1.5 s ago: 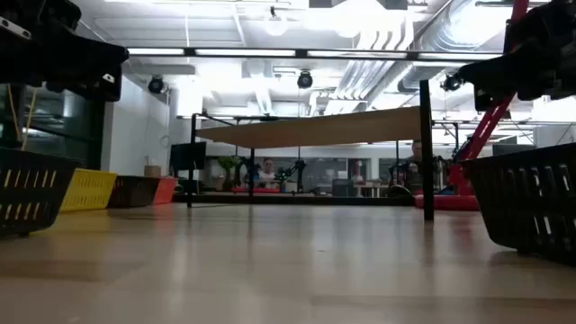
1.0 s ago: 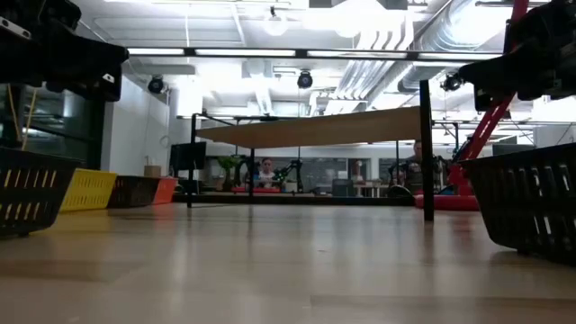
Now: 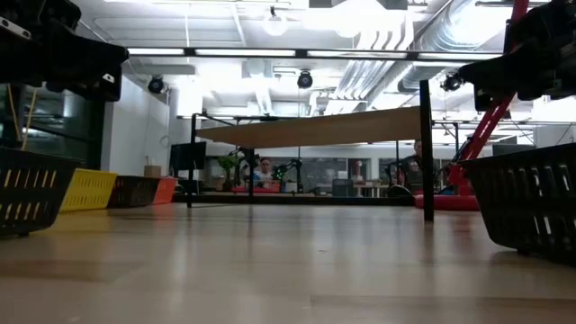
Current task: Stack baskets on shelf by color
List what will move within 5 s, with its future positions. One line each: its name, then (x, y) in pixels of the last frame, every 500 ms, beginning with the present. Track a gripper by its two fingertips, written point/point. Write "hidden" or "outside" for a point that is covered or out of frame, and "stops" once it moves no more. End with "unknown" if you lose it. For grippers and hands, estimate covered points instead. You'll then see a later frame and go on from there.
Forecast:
yellow plastic basket: (56, 191) (56, 191) (56, 191) (56, 191) (56, 191) (56, 191) (56, 191) (51, 188) (86, 122) (197, 37) (242, 103)
robot's left gripper: (125, 53)/(125, 53) (126, 51)/(125, 51) outside outside (67, 98)/(47, 84) (50, 149)/(27, 145) (38, 174)/(10, 179) outside (21, 47)/(21, 46) (190, 32)/(190, 32) (233, 102)/(233, 102)

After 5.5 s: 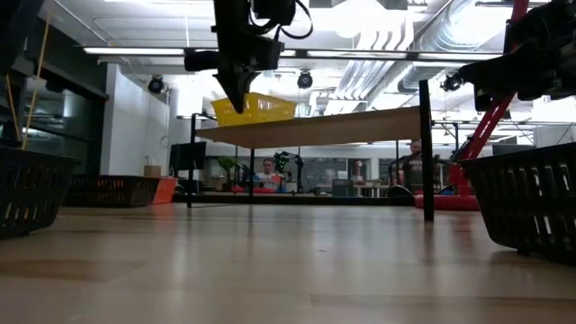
robot's left gripper: (240, 112)/(240, 112) (242, 111)/(237, 112) (255, 82)/(244, 86) outside outside outside outside outside outside outside outside

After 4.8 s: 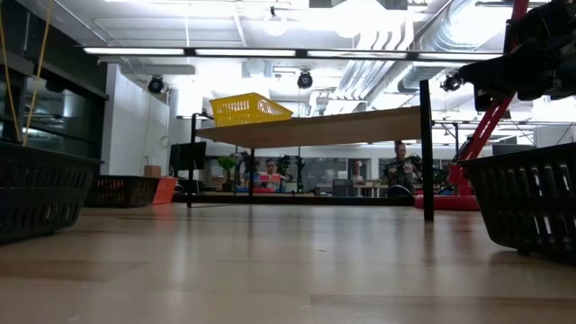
yellow plastic basket: hidden (263, 26) (261, 52) (259, 72) (260, 75) (256, 94) (254, 104) stops
robot's left gripper: outside (226, 27)/(226, 27) (232, 62)/(232, 62) (229, 80)/(229, 80) (230, 81)/(230, 80) (227, 83)/(233, 75) (227, 52)/(235, 40) (287, 12)/(287, 11) (302, 80)/(302, 80) (295, 95)/(295, 95) (289, 96)/(289, 96)

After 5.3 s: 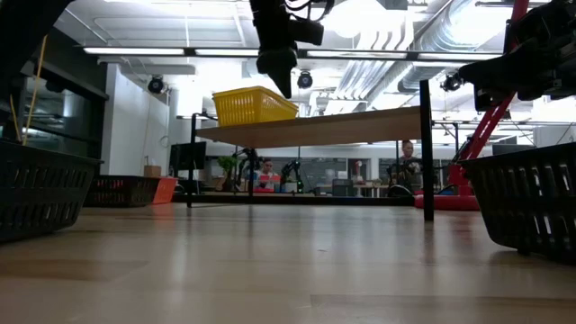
robot's left gripper: (287, 97)/(287, 97) (281, 99)/(281, 99) (278, 96)/(278, 96) (268, 94)/(268, 94) (275, 73)/(275, 73) outside outside outside outside outside outside
robot's right gripper: (458, 75)/(458, 75) (458, 75)/(458, 75) (458, 75)/(458, 75) (458, 75)/(458, 75) (458, 75)/(458, 75) (458, 75)/(458, 75) (457, 76)/(457, 76) (463, 3)/(463, 3) outside outside outside

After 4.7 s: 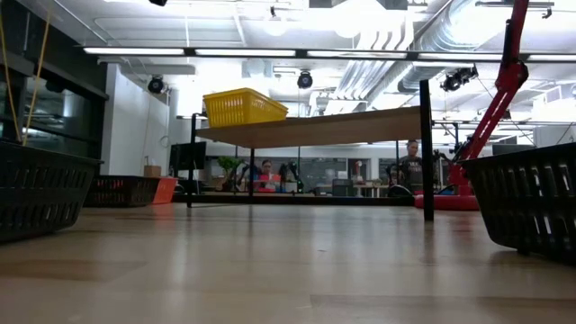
yellow plastic basket: hidden hidden hidden hidden hidden hidden hidden (260, 49) (259, 72) (257, 82) (253, 91)
robot's right gripper: outside outside outside outside outside outside outside (254, 15)/(254, 15) (245, 59)/(245, 59) (244, 62)/(244, 62) (234, 51)/(249, 54)

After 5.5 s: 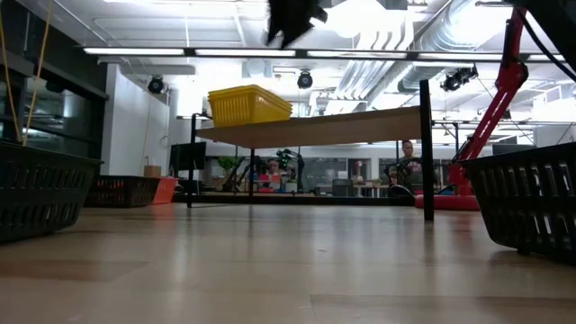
robot's left gripper: outside outside outside outside outside outside (42, 15)/outside outside outside outside outside
robot's right gripper: (275, 48)/(287, 52) (362, 26)/(365, 33) outside/(402, 12) outside outside outside outside outside outside stops

